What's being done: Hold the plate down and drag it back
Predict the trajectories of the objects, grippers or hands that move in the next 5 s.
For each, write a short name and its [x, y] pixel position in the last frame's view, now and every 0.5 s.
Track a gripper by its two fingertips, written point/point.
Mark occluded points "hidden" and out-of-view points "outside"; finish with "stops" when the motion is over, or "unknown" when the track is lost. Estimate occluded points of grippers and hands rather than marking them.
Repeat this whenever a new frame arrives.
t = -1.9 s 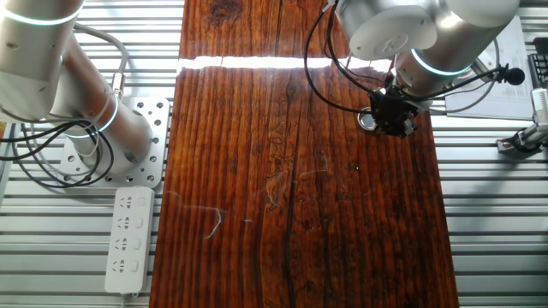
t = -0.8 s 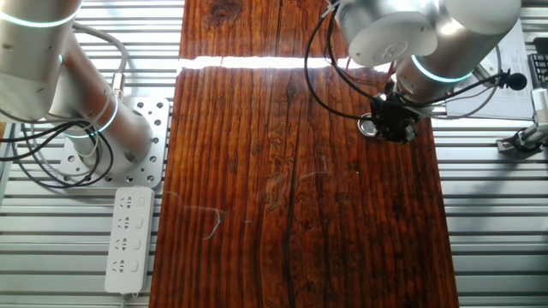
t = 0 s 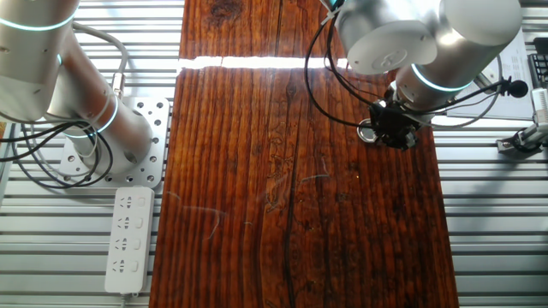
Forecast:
small round steel dish: [370, 131] [370, 134] [370, 137] [369, 140] [369, 143] [369, 144] [369, 144] [369, 144] [369, 145] [370, 150] [370, 153]
gripper: [379, 145]/[380, 146] [379, 148]/[380, 149] [378, 150]/[379, 151] [378, 153]/[379, 154] [378, 157]/[379, 158] [378, 157]/[379, 158] [377, 157]/[378, 158] [377, 157]/[378, 158] [378, 159]/[379, 160] [379, 164]/[379, 165] [379, 167]/[380, 169]

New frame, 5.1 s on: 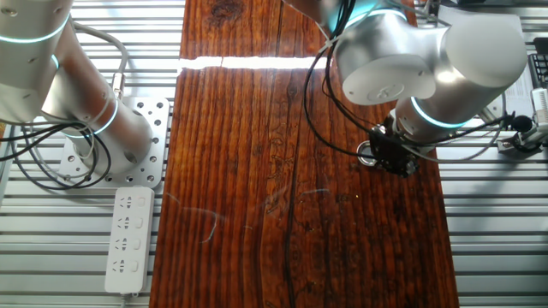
small round steel dish: [370, 154] [369, 158] [369, 161] [369, 165] [368, 169] [368, 171] [368, 173] [368, 175] [369, 176] [368, 179] [367, 183]
gripper: [379, 168]/[380, 169] [379, 172]/[380, 174] [378, 176]/[379, 177] [378, 180]/[379, 181] [378, 183]/[379, 184] [377, 188]/[378, 189] [378, 188]/[379, 189] [378, 188]/[378, 189] [378, 188]/[378, 190] [378, 192]/[379, 193] [377, 196]/[378, 197]

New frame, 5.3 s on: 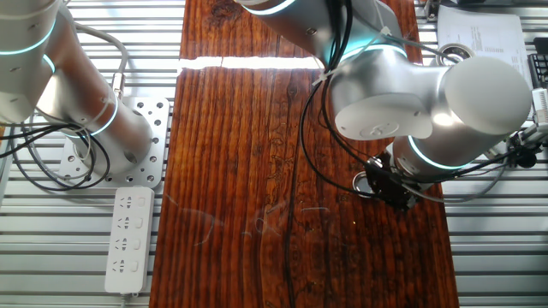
small round steel dish: [366, 185] [366, 188] [365, 191] [365, 194] [364, 198] [363, 202] [363, 204] [363, 204] [364, 204] [363, 206] [362, 210]
gripper: [376, 198]/[377, 199] [376, 202]/[377, 203] [375, 206]/[376, 207] [375, 209]/[376, 210] [374, 212]/[375, 213] [373, 216]/[374, 217] [373, 217]/[374, 218] [373, 217]/[374, 218] [373, 217]/[373, 218] [374, 217]/[375, 218] [372, 225]/[373, 226]

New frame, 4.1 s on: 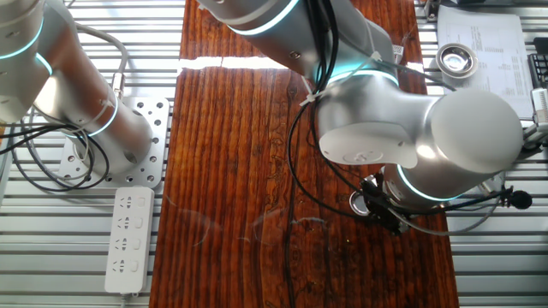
small round steel dish: [364, 204] [363, 207] [362, 210] [361, 214] [360, 215] [359, 215] [359, 216] [359, 216] [360, 218] [359, 223] [359, 230]
gripper: [372, 217]/[373, 218] [373, 217]/[374, 218] [372, 226]/[373, 227] [371, 228]/[372, 229] [368, 229]/[369, 230] [368, 229]/[368, 230] [368, 229]/[368, 230] [368, 229]/[368, 230] [368, 233]/[369, 234] [367, 239]/[368, 241] [369, 244]/[369, 245]

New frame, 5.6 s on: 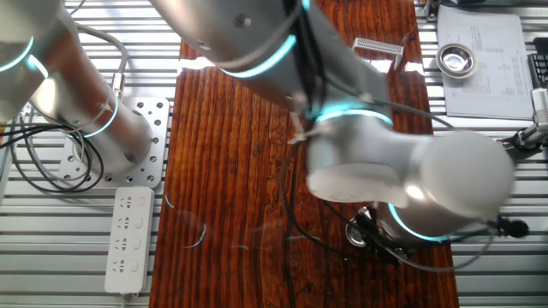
small round steel dish: [360, 233] [360, 235] [359, 238] [358, 240] [358, 242] [359, 243] [359, 243] [359, 244] [359, 245] [358, 248] [356, 252]
gripper: [369, 249]/[370, 250] [370, 251]/[371, 252] [369, 252]/[370, 253] [369, 254]/[370, 255] [368, 256]/[369, 257] [368, 257]/[369, 258] [368, 257]/[369, 258] [368, 258]/[369, 259] [368, 260]/[369, 261] [368, 262]/[369, 263] [367, 266]/[368, 267]

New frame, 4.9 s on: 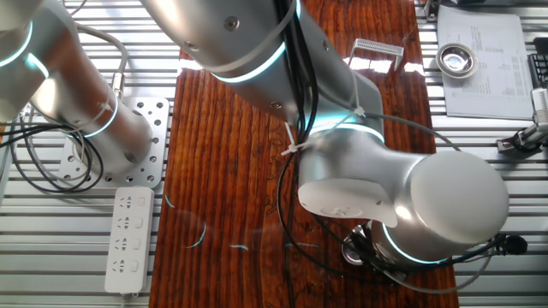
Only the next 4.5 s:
gripper: [367, 265]/[368, 266] [366, 268]/[366, 269] [363, 270]/[364, 271] [363, 271]/[364, 272] [364, 271]/[365, 272] [362, 270]/[367, 275] [361, 268]/[368, 276] [362, 268]/[369, 276] [371, 263]/[378, 271] [389, 250]/[391, 253]

